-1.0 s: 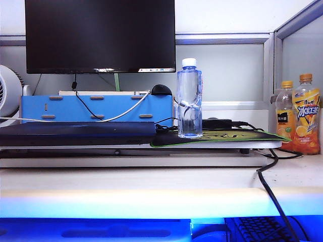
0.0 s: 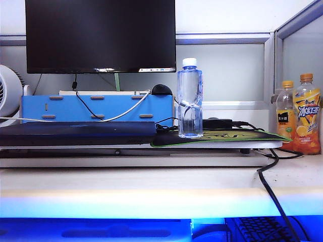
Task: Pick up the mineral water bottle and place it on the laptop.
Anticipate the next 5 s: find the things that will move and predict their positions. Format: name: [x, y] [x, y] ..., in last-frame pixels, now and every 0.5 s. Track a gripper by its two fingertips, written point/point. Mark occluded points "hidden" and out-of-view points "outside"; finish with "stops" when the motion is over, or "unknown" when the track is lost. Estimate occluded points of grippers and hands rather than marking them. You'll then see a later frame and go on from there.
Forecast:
clear mineral water bottle: [190, 99] [190, 99] [190, 99] [188, 99] [184, 99] [180, 97] [165, 64] [123, 48] [114, 86] stops
robot's right gripper: outside outside [205, 40]/[234, 58] [186, 79]/[217, 80] [167, 100]/[195, 98] [176, 107]/[185, 106] [161, 71]/[170, 72] [118, 58]/[127, 60] [110, 95]/[119, 96] [103, 46]/[131, 51] outside

